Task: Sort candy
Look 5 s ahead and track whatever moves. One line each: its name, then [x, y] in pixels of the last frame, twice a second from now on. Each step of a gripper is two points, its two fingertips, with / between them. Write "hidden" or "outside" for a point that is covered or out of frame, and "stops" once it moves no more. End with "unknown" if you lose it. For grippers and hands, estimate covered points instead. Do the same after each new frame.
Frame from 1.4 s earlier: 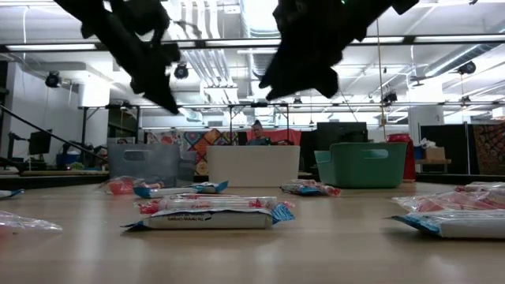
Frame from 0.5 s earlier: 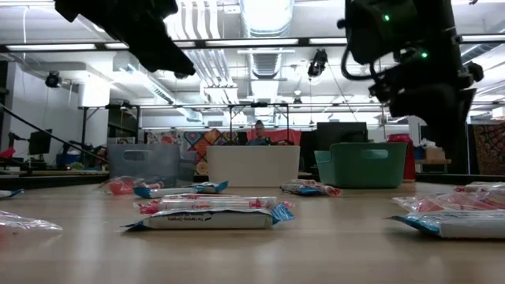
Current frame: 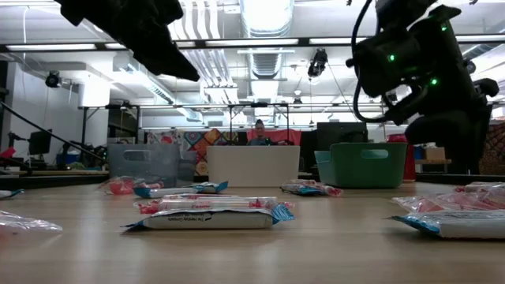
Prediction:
wrapped red ring candy: [476, 188] [475, 188] [474, 188] [456, 176] [413, 148] [369, 120] [353, 113] hidden hidden hidden hidden
robot's left gripper: [195, 78]/[194, 75] [197, 80]/[195, 77] [199, 77]/[197, 74] [204, 70]/[203, 66] [209, 57]/[207, 53] [206, 64]/[204, 58] [197, 84]/[195, 78] [177, 117]/[171, 102] [169, 163]/[167, 162] [168, 191]/[168, 197] [165, 199]/[164, 201]
robot's right gripper: [477, 166]/[482, 159] [485, 178]/[493, 173] [485, 195]/[493, 191] [470, 183]/[470, 183] [418, 149]/[418, 150] [349, 91]/[349, 91] [346, 113]/[350, 114] [335, 108]/[348, 112] [334, 104]/[347, 109] stops

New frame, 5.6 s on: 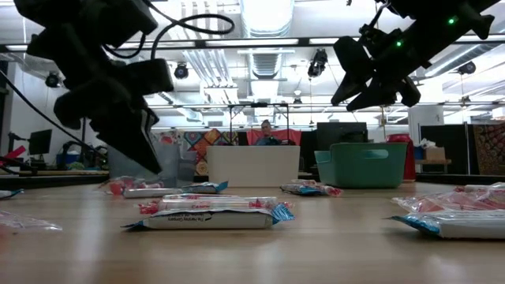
white and blue chocolate bar: [155, 192] [155, 192] [155, 192] [155, 192] [156, 192] [157, 192] [155, 177] [155, 154] [159, 122] [147, 166] [144, 180]
robot's left gripper: [157, 169]/[157, 169] [164, 158]/[164, 158] [149, 163]/[149, 163] [138, 170]/[128, 171] [154, 192]/[142, 199] [150, 201]/[148, 203] [147, 186]/[147, 186] [155, 147]/[155, 147] [156, 105]/[156, 105] [155, 134]/[155, 134] [176, 94]/[176, 94]
robot's right gripper: [334, 102]/[347, 108] [334, 103]/[346, 109] [334, 102]/[347, 107] [332, 100]/[345, 106] [333, 101]/[346, 107] [333, 102]/[346, 107] [333, 102]/[346, 107] [334, 102]/[346, 107] [334, 102]/[346, 108] [333, 103]/[345, 109] [319, 89]/[329, 101]

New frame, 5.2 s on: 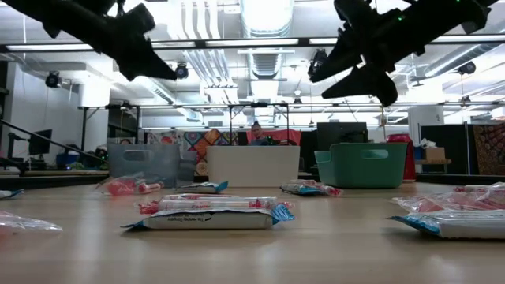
wrapped red ring candy: [302, 185] [302, 185] [302, 185] [302, 184] [301, 183] [300, 181] [304, 127] [334, 118] hidden hidden hidden
robot's left gripper: [174, 77]/[174, 77] [169, 62]/[169, 62] [169, 64]/[169, 64] [170, 68]/[170, 68] [173, 75]/[173, 75] [177, 85]/[177, 85] [171, 101]/[171, 101] [138, 140]/[138, 140] [144, 161]/[146, 159] [144, 179]/[147, 178] [145, 183]/[148, 183]
robot's right gripper: [312, 83]/[322, 96] [289, 124]/[301, 130] [315, 154]/[312, 145] [310, 170]/[306, 163] [313, 191]/[309, 185] [308, 183]/[308, 182] [315, 127]/[315, 127] [343, 117]/[344, 117] [342, 120]/[347, 119] [343, 122]/[348, 121] [352, 131]/[357, 130]

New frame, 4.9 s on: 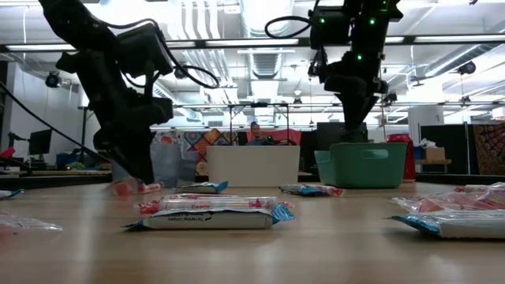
Smarties candy roll: [149, 188] [150, 187] [151, 185] [160, 117] [216, 84] hidden hidden hidden hidden hidden hidden
wrapped red ring candy: [125, 186] [119, 187] [113, 187] stops
robot's left gripper: [145, 183]/[148, 182] [142, 192]/[145, 192] [143, 185]/[143, 185] [167, 116]/[167, 116] [215, 87]/[215, 87] [235, 137]/[236, 137] [234, 132]/[236, 134] [224, 87]/[225, 84] [209, 56]/[207, 50] [212, 59]/[209, 53] [212, 61]/[210, 55]
robot's right gripper: [350, 130]/[355, 128] [353, 133]/[359, 131] [353, 133]/[359, 131] [351, 133]/[357, 131] [345, 131]/[350, 130] [335, 128]/[341, 127] [319, 108]/[325, 109] [336, 95]/[344, 102] [413, 108]/[423, 114] outside outside

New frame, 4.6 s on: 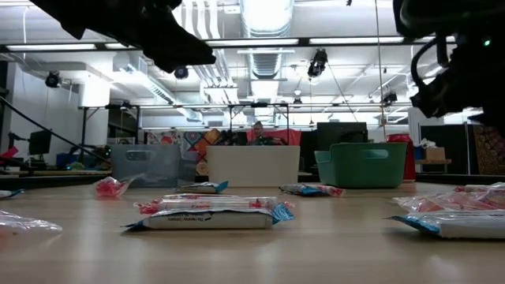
Smarties candy roll: [489, 196] [489, 196] [487, 192] [394, 134] [308, 115] hidden hidden hidden hidden hidden hidden
robot's left gripper: [212, 59]/[210, 54] [212, 62]/[210, 57] [214, 61]/[212, 56] [222, 68]/[221, 63] [225, 63]/[224, 57] [225, 47]/[224, 40] [218, 64]/[218, 57] [192, 68]/[185, 58] [130, 132]/[122, 126] [122, 152]/[109, 152] [111, 190]/[97, 197]
robot's right gripper: outside outside outside [397, 128]/[397, 128] [320, 123]/[320, 123] [279, 128]/[279, 128] [276, 120]/[276, 120] [264, 84]/[264, 84] [309, 107]/[309, 108] stops

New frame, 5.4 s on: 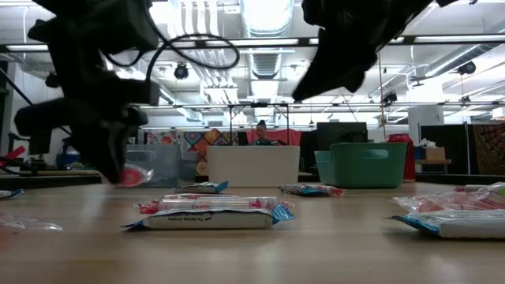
wrapped red ring candy: [129, 176] [204, 73] [210, 59] [223, 58] [231, 53] [244, 59] [297, 92] [354, 129] hidden hidden hidden
robot's left gripper: [119, 179]/[117, 180] [201, 80]/[201, 80] [210, 65]/[210, 65] [222, 65]/[222, 65] [234, 60]/[234, 60] [235, 60]/[235, 57] [221, 85]/[225, 82] [167, 122]/[168, 121] [72, 141]/[70, 142] [8, 166]/[8, 173] outside
robot's right gripper: [295, 97]/[295, 97] [236, 45]/[236, 45] [229, 18]/[230, 19] [221, 26]/[229, 41] [224, 37]/[228, 44] [228, 38]/[228, 39] [290, 90]/[290, 90] [347, 129]/[350, 129] [340, 129]/[352, 128] [336, 128]/[349, 126] [335, 128]/[348, 127]

